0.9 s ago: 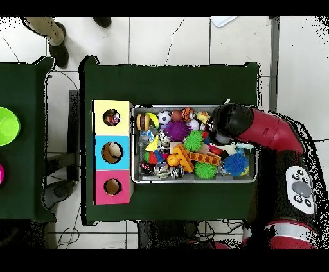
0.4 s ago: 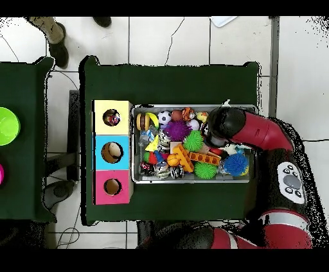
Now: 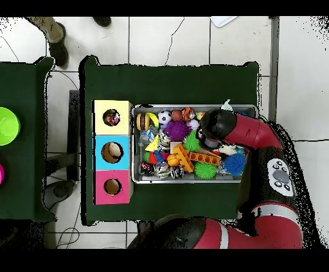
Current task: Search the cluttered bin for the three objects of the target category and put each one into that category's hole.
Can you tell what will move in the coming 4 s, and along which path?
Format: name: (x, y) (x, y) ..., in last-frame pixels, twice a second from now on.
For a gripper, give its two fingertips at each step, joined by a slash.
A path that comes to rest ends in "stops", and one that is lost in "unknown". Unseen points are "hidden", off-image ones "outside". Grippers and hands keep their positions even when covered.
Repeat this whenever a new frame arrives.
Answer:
gripper: (205, 138)/(214, 141) (200, 141)/(209, 143) (212, 145)/(222, 147) (224, 140)/(232, 141) (232, 134)/(232, 134) (227, 134)/(236, 136) (224, 135)/(235, 137) (220, 131)/(230, 133) (216, 133)/(226, 136)

